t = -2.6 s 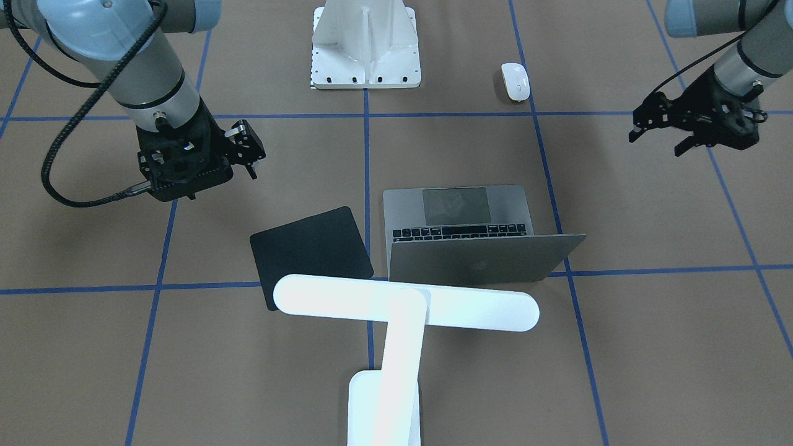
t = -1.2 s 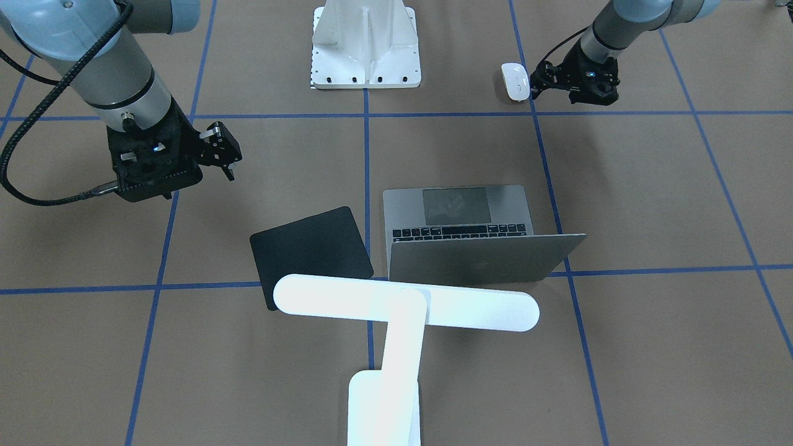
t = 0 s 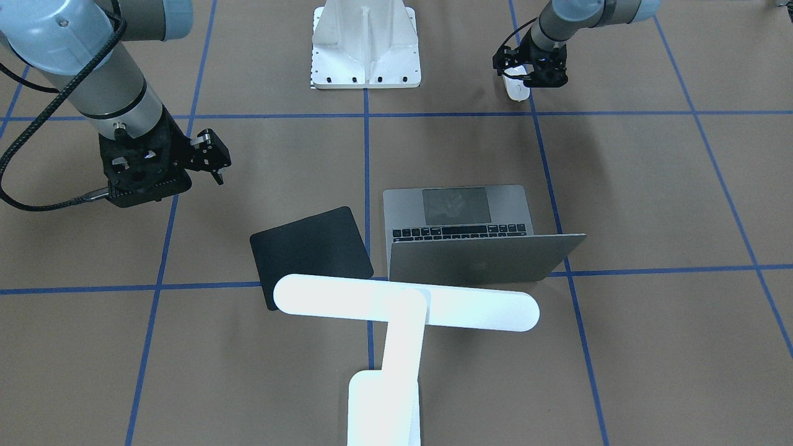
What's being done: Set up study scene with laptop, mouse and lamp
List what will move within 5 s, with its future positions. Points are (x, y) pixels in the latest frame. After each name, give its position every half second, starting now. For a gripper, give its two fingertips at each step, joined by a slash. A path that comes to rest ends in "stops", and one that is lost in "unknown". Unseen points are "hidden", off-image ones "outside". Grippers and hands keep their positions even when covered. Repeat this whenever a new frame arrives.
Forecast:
white computer mouse: (515, 82) (515, 82) (515, 82) (515, 82) (514, 84) (512, 87) (508, 91) (503, 94) (469, 108) (432, 122) (397, 136)
robot's left gripper: (534, 73)/(500, 73) (531, 74)/(500, 74) (530, 77)/(501, 75) (525, 77)/(502, 76) (525, 78)/(501, 76) (523, 79)/(499, 77) (521, 84)/(498, 81) (514, 87)/(490, 83) (484, 98)/(459, 91) (443, 114)/(416, 106) (407, 134)/(379, 126)

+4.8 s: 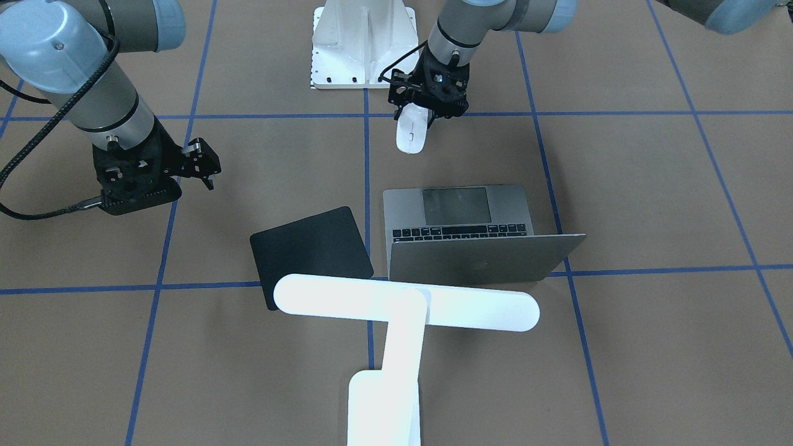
white computer mouse: (413, 130) (378, 144) (349, 178) (329, 211) (337, 236) (340, 243) (342, 240) stops
robot's left gripper: (426, 125)/(399, 117) (385, 144)/(357, 136) (357, 170)/(327, 164) (343, 206)/(312, 201) (353, 231)/(321, 228) (358, 239)/(326, 238) (354, 242)/(321, 242) (356, 240)/(314, 238) (380, 204)/(334, 199) (461, 156)/(413, 144) (611, 160)/(560, 143)
robot's right gripper: (207, 187)/(152, 201) (203, 189)/(148, 203) (203, 189)/(148, 203) (202, 189)/(146, 203) (202, 189)/(146, 203) (202, 189)/(147, 203) (202, 189)/(147, 203) (201, 189)/(145, 203) (182, 194)/(124, 207) (95, 204)/(32, 214) outside

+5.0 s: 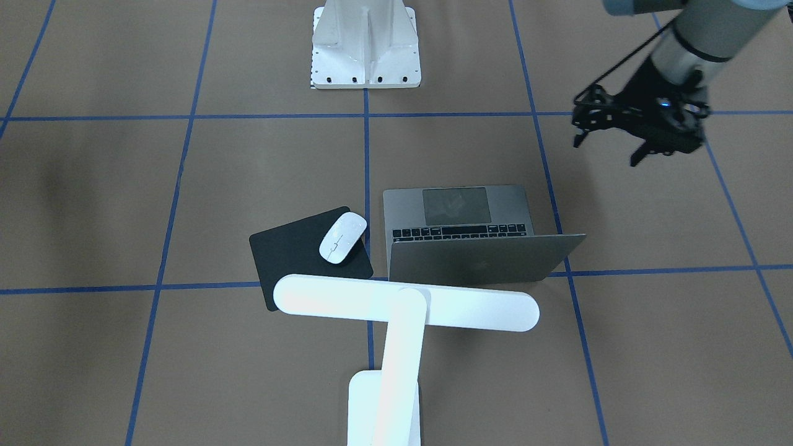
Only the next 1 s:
robot's left gripper: (626, 163)/(574, 145) outside/(746, 189) outside

